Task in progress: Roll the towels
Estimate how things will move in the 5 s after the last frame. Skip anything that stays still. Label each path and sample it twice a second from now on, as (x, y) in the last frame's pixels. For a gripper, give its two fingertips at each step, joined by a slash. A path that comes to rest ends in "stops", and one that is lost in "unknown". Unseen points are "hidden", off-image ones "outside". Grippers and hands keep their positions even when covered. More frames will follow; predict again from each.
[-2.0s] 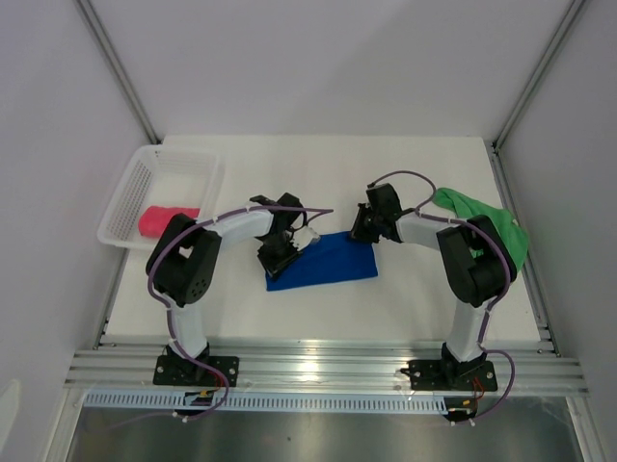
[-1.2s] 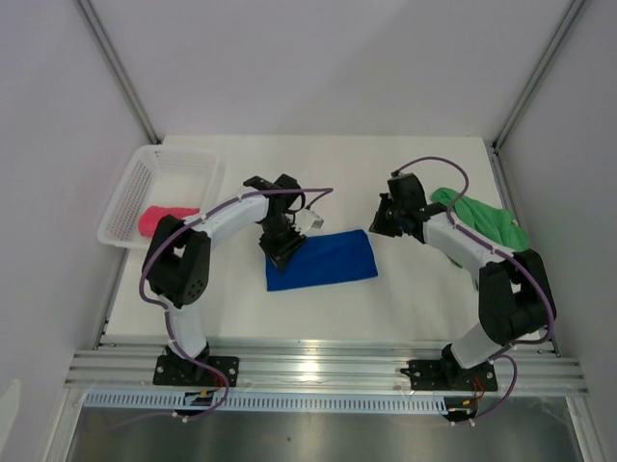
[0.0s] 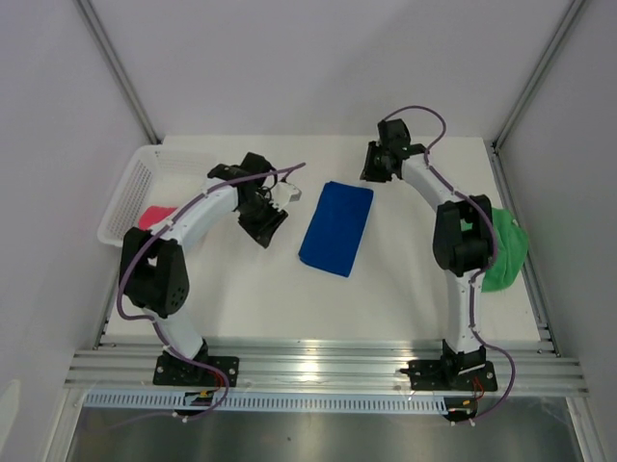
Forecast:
blue towel: (336, 229) (336, 229) (336, 229) (336, 229) (336, 229) (336, 229) (333, 232) (330, 235) (328, 236) (326, 236) (324, 249)
robot's left gripper: (260, 238)/(268, 246) (302, 251)/(298, 269) (304, 261)/(298, 278) (311, 250)/(304, 268) (307, 257)/(300, 274) (305, 259)/(305, 259) (302, 263)/(302, 263) (301, 268)/(301, 268) (300, 271)/(300, 271) (300, 271)/(300, 271) (294, 286)/(294, 286)
robot's right gripper: (363, 178)/(368, 179) (354, 256)/(363, 260) (349, 258)/(358, 262) (359, 255)/(367, 260) (362, 259)/(371, 264) (368, 234)/(379, 235) (371, 248)/(378, 234) (348, 292)/(344, 276) (341, 291)/(337, 278) (340, 280)/(340, 280) (339, 287)/(339, 287)

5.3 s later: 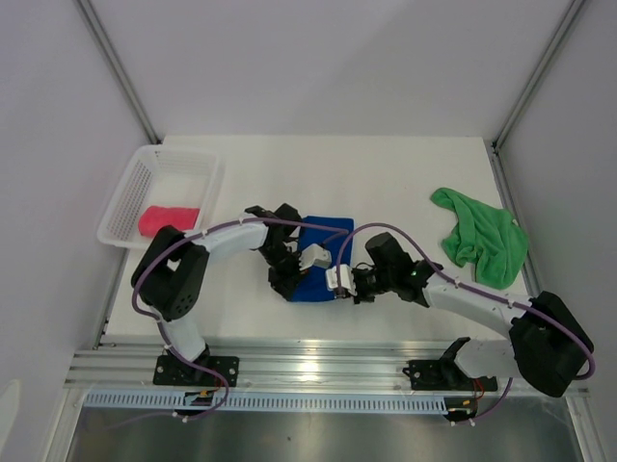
robot's left gripper: (291, 297)/(291, 299) (295, 289)/(295, 297) (300, 281)/(301, 290) (305, 275)/(307, 285) (306, 283)/(306, 283) (306, 265)/(306, 265) (306, 266)/(306, 266) (306, 266)/(306, 266) (306, 266)/(306, 266) (306, 265)/(306, 266) (305, 259)/(306, 263)
robot's right gripper: (337, 295)/(337, 295) (338, 288)/(338, 288) (340, 273)/(340, 273) (342, 265)/(342, 265) (345, 266)/(345, 266) (349, 264)/(349, 264) (347, 258)/(368, 244) (385, 207)/(414, 183) (353, 256)/(353, 256) (330, 263)/(330, 263) (332, 261)/(332, 261)

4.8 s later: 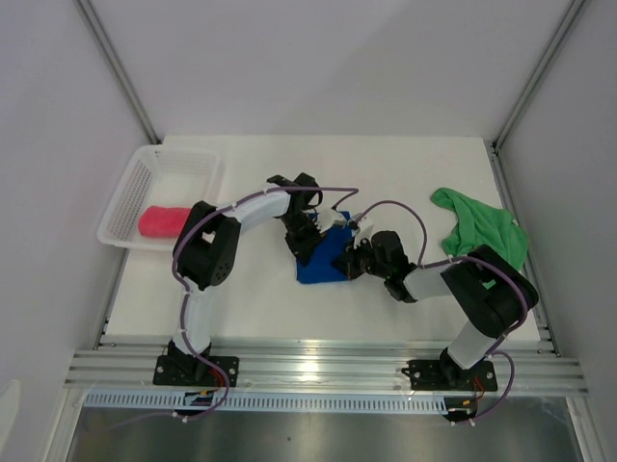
robot's left gripper: (305, 262)/(306, 265) (311, 241)/(314, 248) (307, 277)/(306, 290) (311, 268)/(310, 285) (312, 269)/(311, 285) (310, 268)/(309, 279) (306, 264)/(306, 264) (302, 268)/(302, 268) stops
robot's right gripper: (332, 262)/(332, 262) (334, 258)/(334, 258) (334, 257)/(334, 257) (334, 257)/(334, 257) (334, 257)/(334, 257) (335, 256)/(335, 256) (337, 249)/(347, 247) (369, 236)/(386, 226) (359, 277)/(364, 255) (339, 282)/(338, 259) (332, 274)/(332, 266)

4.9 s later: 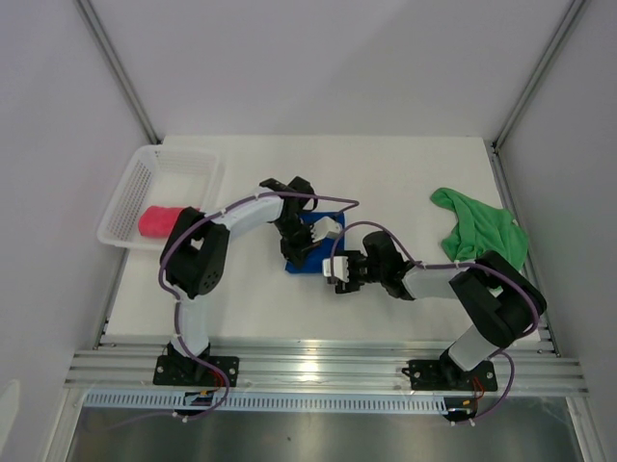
blue towel: (316, 243) (314, 245) (313, 250) (316, 257) (320, 253) (320, 247) (317, 251) (312, 264) (308, 272) stops
robot's left gripper: (300, 268)/(300, 268) (298, 268)/(299, 273) (286, 263)/(287, 273) (274, 265)/(274, 279) (295, 245)/(296, 260) (302, 243)/(305, 257) (300, 258)/(300, 258) (293, 283)/(293, 283) (289, 280)/(289, 280) stops
robot's right gripper: (332, 281)/(332, 262) (330, 268)/(330, 266) (330, 281)/(330, 280) (333, 279)/(334, 279) (337, 268)/(338, 268) (336, 261)/(336, 260) (336, 260)/(336, 260) (332, 281)/(332, 280) (338, 260)/(343, 257) (325, 269)/(325, 268) (315, 273)/(315, 273)

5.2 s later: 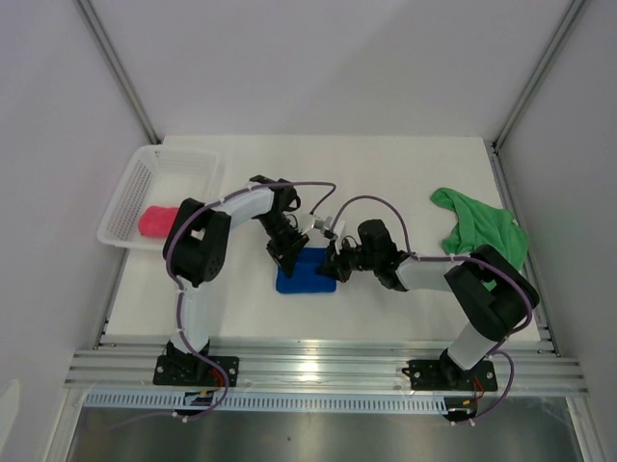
robot's left gripper: (289, 275)/(290, 277) (289, 257)/(293, 261) (283, 243)/(287, 252) (296, 251)/(289, 282) (293, 260)/(285, 290) (292, 264)/(284, 290) (290, 271)/(290, 271) (288, 277)/(288, 277) (287, 284)/(287, 284) stops
robot's right gripper: (316, 270)/(316, 270) (318, 268)/(318, 268) (318, 266)/(318, 266) (317, 266)/(317, 266) (317, 266)/(317, 266) (317, 265)/(317, 265) (323, 261)/(324, 260) (352, 245)/(355, 239) (336, 279)/(336, 266) (345, 280)/(346, 262) (326, 292)/(326, 273)

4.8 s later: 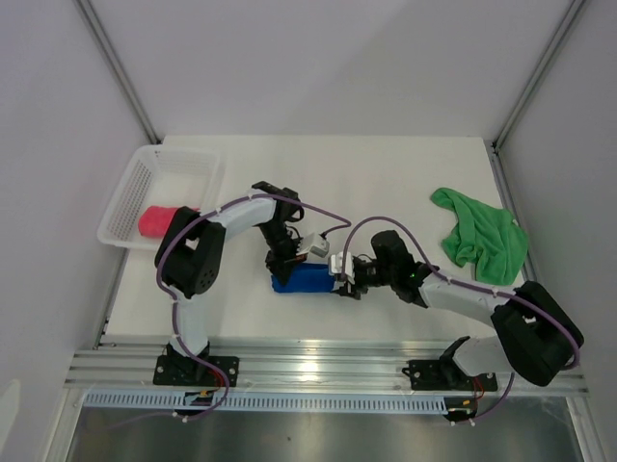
blue towel: (303, 278) (302, 278) (302, 278) (301, 279) (301, 279) (303, 272) (304, 267) stops
robot's left gripper: (285, 285)/(285, 285) (285, 286)/(285, 286) (285, 286)/(285, 286) (284, 286)/(284, 286) (283, 285)/(283, 288) (285, 267)/(285, 274) (286, 262)/(289, 270) (288, 265)/(288, 265) stops
robot's right gripper: (329, 291)/(329, 273) (323, 293)/(323, 274) (323, 291)/(325, 258) (323, 297)/(324, 269) (322, 284)/(322, 280) (324, 274)/(326, 271) (323, 270)/(325, 269) (324, 269)/(327, 267) (337, 244)/(356, 227) (371, 177)/(371, 177) (301, 256)/(301, 256)

